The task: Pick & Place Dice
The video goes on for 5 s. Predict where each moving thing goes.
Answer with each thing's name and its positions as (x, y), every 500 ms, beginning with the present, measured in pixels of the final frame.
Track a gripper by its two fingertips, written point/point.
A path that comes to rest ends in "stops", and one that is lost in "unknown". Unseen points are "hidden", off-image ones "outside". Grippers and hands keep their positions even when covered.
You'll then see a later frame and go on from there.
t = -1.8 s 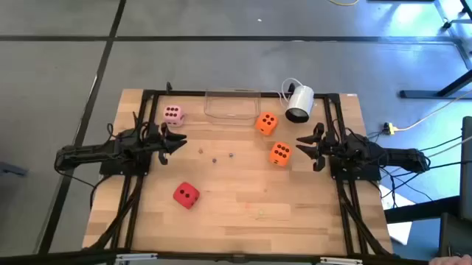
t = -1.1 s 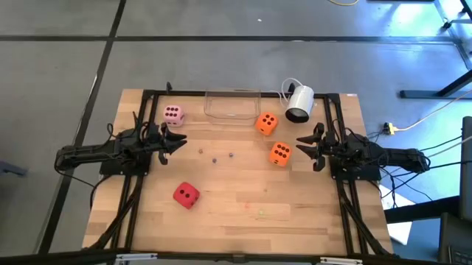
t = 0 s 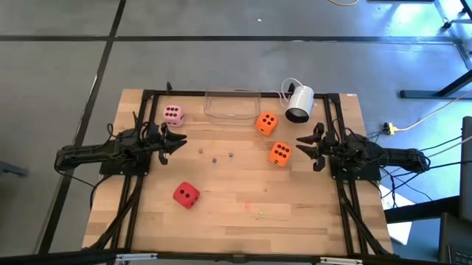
robot's left gripper: (188, 139)/(188, 143) (188, 139)/(188, 143) (188, 139)/(188, 143) (187, 136)/(188, 140) (185, 128)/(186, 133) (174, 116)/(178, 118) (161, 102)/(171, 104) (172, 96)/(181, 99) (177, 89)/(186, 92) (179, 95)/(193, 99) (169, 98)/(183, 97)
robot's right gripper: (296, 146)/(297, 140) (297, 144)/(296, 140) (301, 128)/(303, 123) (300, 131)/(302, 125) (301, 129)/(303, 123) (301, 128)/(304, 123) stops

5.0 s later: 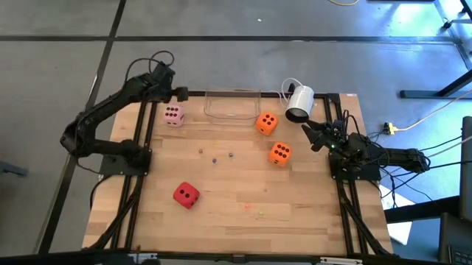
pink die: (173, 116) (173, 116) (176, 116) (179, 116) (181, 116) (181, 116) (181, 116) (184, 113) (199, 107) (215, 102) (230, 96)
robot's left gripper: (168, 97)/(182, 96) (165, 103)/(178, 101) (162, 106)/(176, 105) (161, 112)/(175, 113) (174, 117)/(187, 117) (176, 117)/(186, 118) (176, 115)/(184, 116) (176, 112)/(184, 112) (197, 87)/(202, 86) (215, 93)/(220, 93) (222, 91)/(227, 96)

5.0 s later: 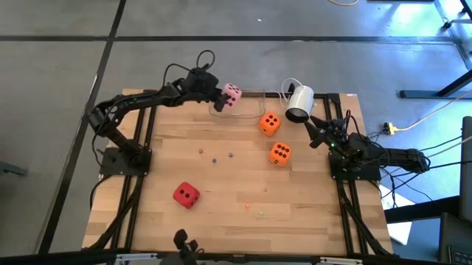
pink die: (230, 96) (226, 91) hidden hidden hidden hidden hidden (221, 104) stops
robot's left gripper: (222, 91)/(227, 96) (221, 87)/(224, 95) (221, 93)/(221, 101) (222, 95)/(222, 103) (223, 96)/(223, 104) (220, 97)/(220, 106) (220, 96)/(221, 107) (225, 84)/(232, 95) (235, 80)/(243, 91) (226, 89)/(235, 97) (198, 95)/(205, 103)
robot's right gripper: (305, 121)/(310, 116) (306, 119)/(312, 115) (306, 120)/(312, 115) (306, 120)/(312, 116) (306, 120)/(312, 116) (305, 121)/(311, 116) (306, 119)/(311, 115) (306, 124)/(313, 115) (280, 143)/(285, 133) (277, 145)/(281, 135) (278, 140)/(282, 131)

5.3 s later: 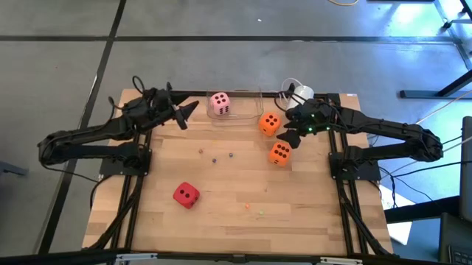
orange die: (280, 154) (279, 154) (279, 154) (278, 154) (277, 155) (277, 157) (271, 154) (255, 111) (247, 90) (246, 94) (240, 102)
robot's right gripper: (277, 137)/(284, 127) (277, 149)/(287, 141) (276, 155)/(284, 147) (278, 152)/(282, 148) (277, 153)/(280, 149) (277, 152)/(279, 149) (274, 153)/(275, 150) (256, 109)/(257, 105) (247, 90)/(249, 84) (244, 98)/(245, 93) (240, 105)/(240, 100)

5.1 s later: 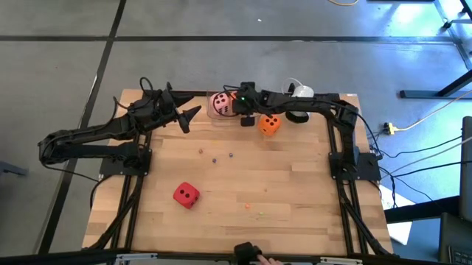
robot's right gripper: (239, 106)/(239, 101) (236, 107)/(237, 102) (236, 105)/(236, 100) (233, 110)/(233, 103) (235, 105)/(236, 95) (243, 110)/(247, 98) (258, 116)/(261, 106) (273, 115)/(280, 107) (271, 113)/(280, 105) (268, 116)/(278, 107) (268, 120)/(277, 110)

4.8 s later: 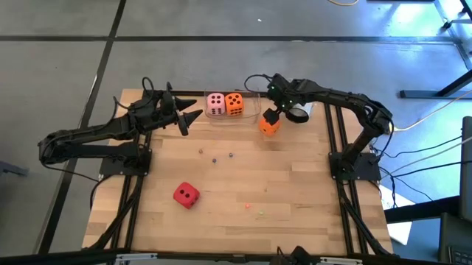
orange die: (269, 124) (267, 127) (267, 131) (268, 131) (258, 125) (233, 110) (222, 87) (222, 88) (221, 91) (218, 91) (217, 93)
robot's left gripper: (196, 101)/(202, 110) (196, 101)/(202, 110) (196, 101)/(202, 110) (196, 101)/(202, 110) (196, 101)/(202, 110) (196, 101)/(202, 110) (183, 91)/(188, 101) stops
robot's right gripper: (269, 117)/(278, 108) (264, 128)/(272, 117) (265, 132)/(270, 123) (266, 129)/(269, 124) (264, 134)/(266, 128) (236, 106)/(239, 101) (225, 90)/(230, 85) (224, 91)/(229, 86) (223, 94)/(228, 89) (220, 94)/(225, 90) (216, 94)/(221, 89)

